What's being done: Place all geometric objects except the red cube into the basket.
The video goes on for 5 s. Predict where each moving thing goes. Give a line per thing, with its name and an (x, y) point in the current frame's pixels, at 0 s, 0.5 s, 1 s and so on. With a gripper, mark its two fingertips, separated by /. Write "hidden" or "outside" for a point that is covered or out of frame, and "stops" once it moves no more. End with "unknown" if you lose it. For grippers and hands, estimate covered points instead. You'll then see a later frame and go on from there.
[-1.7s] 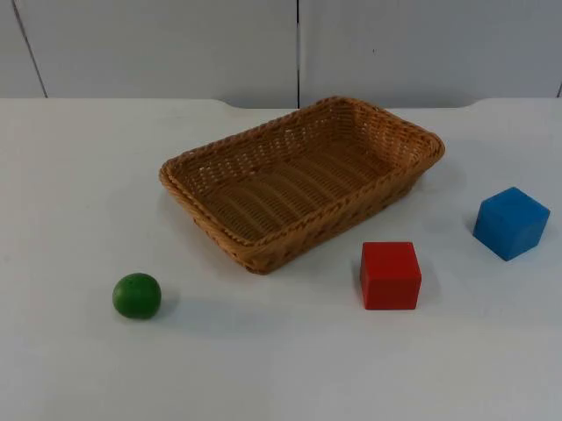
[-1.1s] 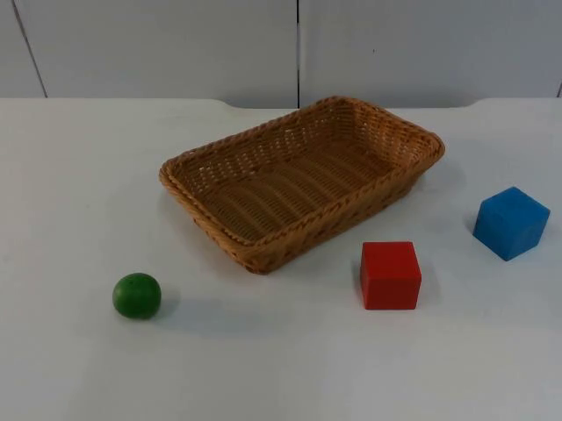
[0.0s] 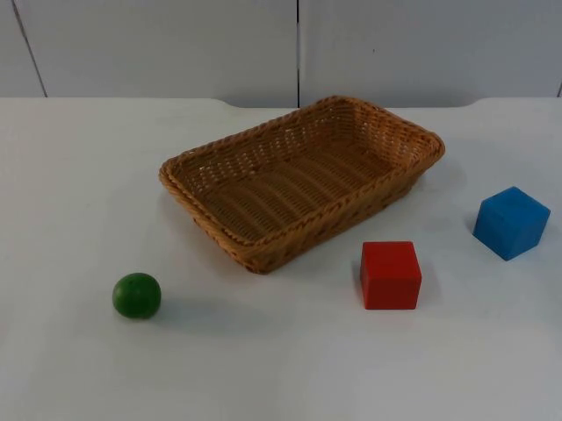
green ball: (137, 296) (137, 296) (137, 296) (136, 297) (134, 299) (110, 233) (142, 153) (212, 158) (261, 201) (256, 208) (241, 197)
left gripper: outside outside (83, 253)/(177, 281) (91, 273)/(169, 295) (105, 305)/(156, 319) (85, 249)/(135, 262) (118, 169)/(168, 180) (189, 169)/(233, 180) (237, 200)/(288, 215) (224, 154)/(313, 171) (155, 150)/(258, 168)

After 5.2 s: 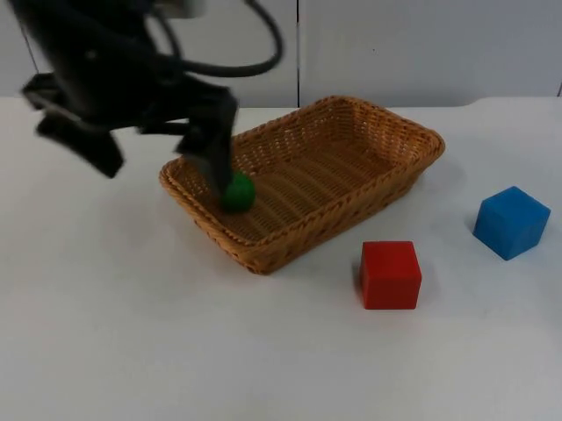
green ball: (235, 192) (224, 184) stops
blue cube: (511, 223) (511, 223) (511, 223) (511, 223) (511, 223) (511, 223) (519, 202) (532, 167) (542, 130) (503, 95) (353, 112)
left gripper: (112, 175)/(220, 194) (0, 189)/(82, 213) outside outside outside outside outside outside outside outside outside
right gripper: outside outside outside outside outside outside outside outside (508, 146)/(560, 116) (469, 112)/(524, 82) (323, 128)/(373, 101)

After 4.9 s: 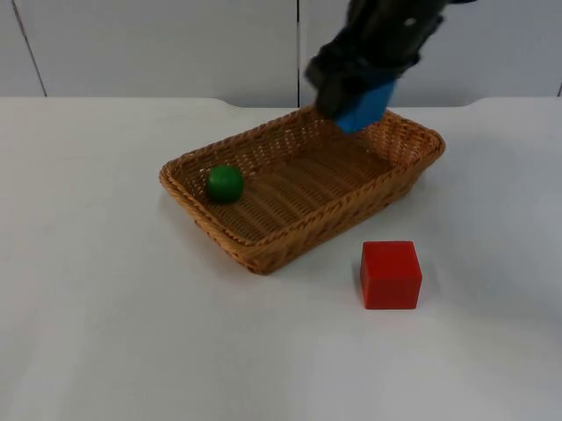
blue cube: (359, 99) (330, 163) (325, 169) stops
right gripper: (328, 116)/(378, 89) (304, 178)/(350, 152) outside outside (370, 11)/(457, 0) outside outside outside outside outside outside

